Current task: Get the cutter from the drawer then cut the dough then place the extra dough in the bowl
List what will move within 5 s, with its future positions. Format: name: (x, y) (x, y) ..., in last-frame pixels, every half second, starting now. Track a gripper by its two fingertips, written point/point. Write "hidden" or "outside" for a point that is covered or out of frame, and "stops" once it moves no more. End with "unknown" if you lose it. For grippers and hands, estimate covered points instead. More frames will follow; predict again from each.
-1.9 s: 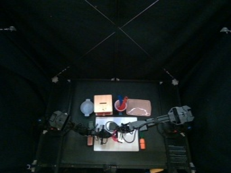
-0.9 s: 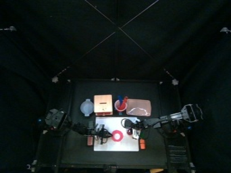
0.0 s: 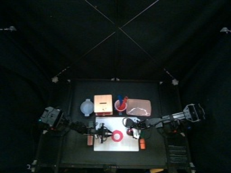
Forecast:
left gripper: (113, 135)/(113, 133) (114, 134)/(114, 131) (115, 134)/(115, 129) (116, 134)/(115, 127) (116, 133)/(116, 126) (116, 133)/(117, 127) (116, 134)/(117, 129) (116, 135)/(116, 131) (115, 135)/(115, 132) stops

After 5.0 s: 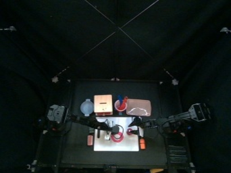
pink dough ring: (117, 137) (117, 134) (114, 123) (102, 108) (94, 104) (90, 104) (88, 106) (88, 107) stops
left gripper: (115, 134)/(115, 133) (116, 132)/(116, 130) (112, 121)/(112, 119) (100, 106)/(100, 105) (92, 102)/(92, 101) (89, 103)/(88, 102) (87, 105)/(86, 103) (87, 106)/(87, 105) stops

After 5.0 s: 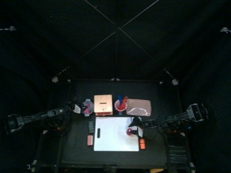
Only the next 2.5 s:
left gripper: (88, 107)/(88, 106) (88, 106)/(88, 105) (88, 106)/(87, 104) (89, 107)/(87, 103) (92, 112)/(91, 106) (95, 119)/(94, 111)
right gripper: (130, 132)/(128, 126) (130, 132)/(128, 126) (129, 132)/(128, 127) (129, 132)/(127, 127) (127, 131)/(126, 125) (125, 127)/(125, 121)

